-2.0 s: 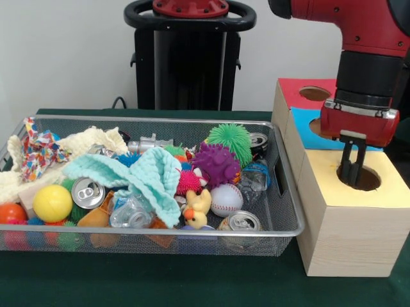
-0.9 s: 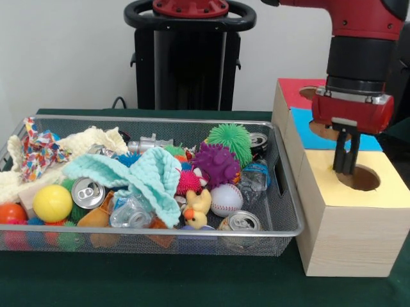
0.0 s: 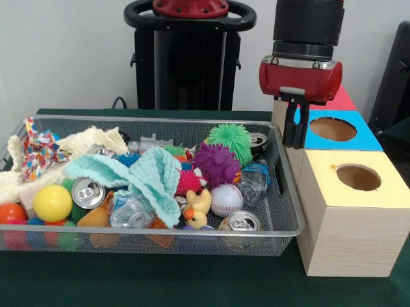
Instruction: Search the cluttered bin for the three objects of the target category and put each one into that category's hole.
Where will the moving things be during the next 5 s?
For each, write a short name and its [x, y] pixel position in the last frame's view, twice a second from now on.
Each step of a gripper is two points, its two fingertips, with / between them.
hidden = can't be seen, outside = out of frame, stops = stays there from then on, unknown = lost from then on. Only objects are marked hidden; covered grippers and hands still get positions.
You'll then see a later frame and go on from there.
gripper: [287, 146]/[287, 146] [250, 162]/[223, 158] [226, 165]/[200, 161] [212, 151]/[185, 148] [165, 132]/[138, 126] [140, 130]/[114, 124] [138, 135]/[112, 130] [132, 143]/[107, 138] [104, 146]/[77, 141] [94, 146]/[66, 142] [93, 147]/[65, 143]

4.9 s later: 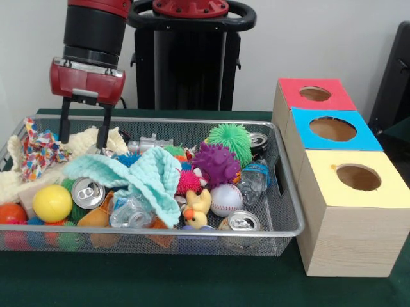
gripper: [94, 146]/[65, 142] [83, 153]/[54, 149] [77, 161]/[49, 157] [81, 159]/[56, 156] [47, 146]/[21, 140] [15, 133]/outside [58, 144]/[33, 138] [70, 148]/[46, 142] [62, 157]/[38, 153] [56, 160]/[32, 155] [50, 156]/[25, 150]

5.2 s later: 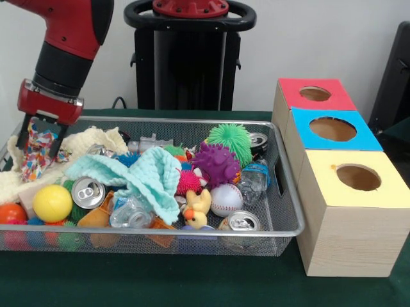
gripper: [44, 153]/[19, 147] [43, 152]/[19, 145] [55, 158]/[32, 152] [50, 160]/[47, 159] [45, 163]/[45, 163] [55, 167]/[32, 160] [56, 168]/[33, 161] [53, 160]/[30, 152] [53, 140]/[31, 132] [52, 134]/[31, 126] [55, 135]/[35, 127]

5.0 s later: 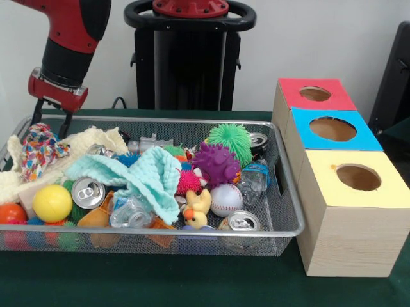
gripper: [55, 135]/[34, 127] [55, 136]/[34, 128] [42, 135]/[21, 126] [31, 129]/[8, 120] [52, 138]/[29, 130] [74, 149]/[52, 142] [70, 149]/[49, 142] [69, 148]/[48, 142] [69, 148]/[48, 142] [59, 147]/[59, 147] [61, 148]/[54, 146]

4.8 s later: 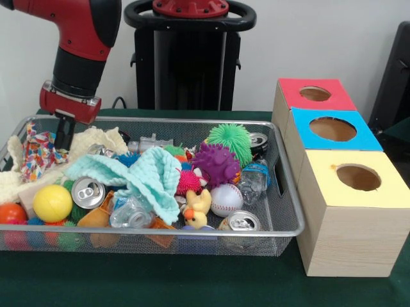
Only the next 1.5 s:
gripper: [59, 147]/[59, 147] [65, 150]/[43, 144] [65, 152]/[43, 146] [57, 160]/[34, 154]

